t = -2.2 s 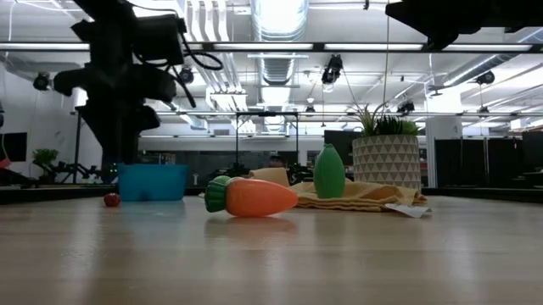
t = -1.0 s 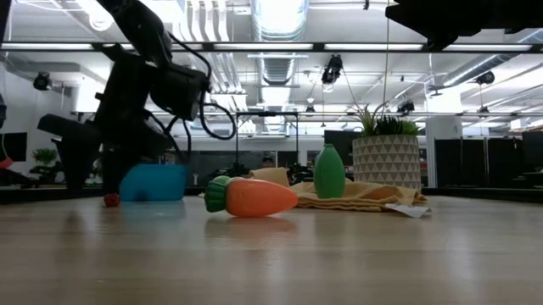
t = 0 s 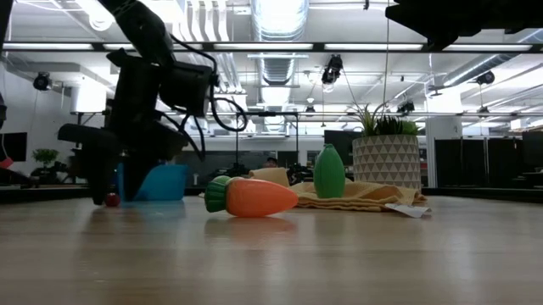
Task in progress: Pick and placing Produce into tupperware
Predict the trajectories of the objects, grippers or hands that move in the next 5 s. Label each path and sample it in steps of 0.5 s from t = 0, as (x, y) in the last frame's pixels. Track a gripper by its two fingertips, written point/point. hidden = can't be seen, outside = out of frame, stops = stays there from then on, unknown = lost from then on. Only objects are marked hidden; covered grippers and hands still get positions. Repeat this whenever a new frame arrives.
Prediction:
small red toy fruit: (112, 200) (112, 200) (112, 200) (112, 200) (121, 196) (164, 168) (196, 117) (212, 85) (201, 90) (187, 101) (176, 112)
robot's left gripper: (126, 199)/(99, 202) (124, 202)/(95, 204) (121, 203)/(101, 204) (110, 204)/(109, 204) (115, 202)/(114, 202) (176, 168)/(176, 168) (232, 94)/(231, 94) (215, 79)/(215, 79) (207, 91)/(207, 91) (181, 97)/(182, 97) (174, 104)/(174, 104)

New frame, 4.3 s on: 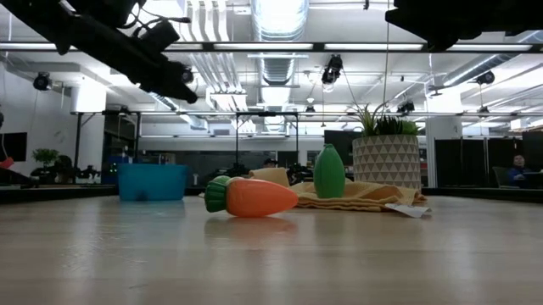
small red toy fruit: (192, 97) (180, 108) (169, 118) (161, 138) (159, 156) hidden hidden hidden hidden hidden hidden
robot's left gripper: (193, 96)/(194, 96) (176, 101)/(177, 101) (170, 117)/(171, 117) (163, 137)/(164, 138) (161, 154)/(161, 154) (166, 165)/(167, 165) (169, 169)/(169, 169) (169, 166)/(170, 166) (170, 165)/(172, 165) (169, 164)/(173, 166) (170, 155)/(175, 157)

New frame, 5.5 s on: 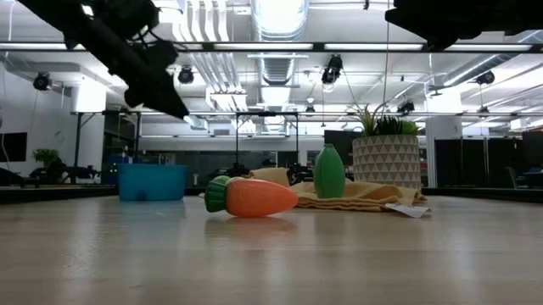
robot's left gripper: (183, 115)/(187, 113) (195, 31)/(192, 23) (189, 12)/(184, 4) outside outside outside outside outside outside outside (20, 73)/(7, 64)

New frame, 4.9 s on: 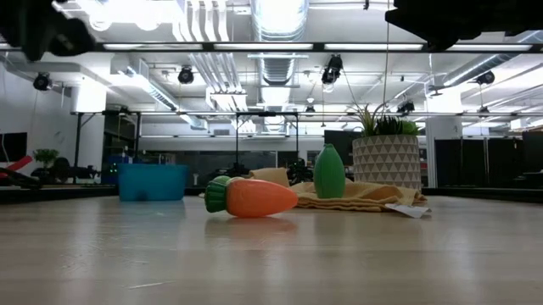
robot's left gripper: (33, 58)/(19, 48) (5, 93)/outside (2, 106)/outside (4, 120)/outside (17, 127)/outside (6, 152)/outside outside outside outside outside outside

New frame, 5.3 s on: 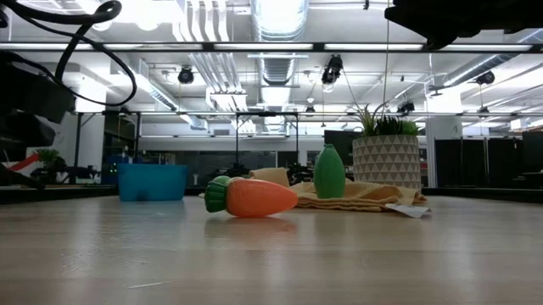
yellow toy banana: hidden (22, 184) (102, 135) (187, 88) (182, 71) (168, 88) (165, 118) (163, 143) (165, 151) (168, 159) hidden
robot's left gripper: outside outside (103, 140)/(103, 140) (199, 85)/(199, 85) (186, 67)/(186, 67) (164, 79)/(164, 79) (164, 110)/(164, 110) (164, 147)/(164, 147) (169, 162)/(169, 162) stops

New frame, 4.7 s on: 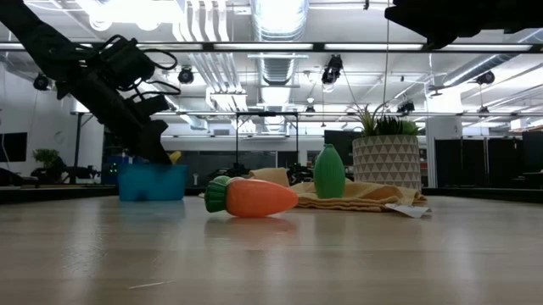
robot's left gripper: (168, 164)/(168, 164) (167, 163)/(170, 164) (170, 155)/(174, 155) (188, 91)/(187, 86) outside outside outside outside (125, 52)/(74, 29) (78, 143)/outside (11, 185)/outside

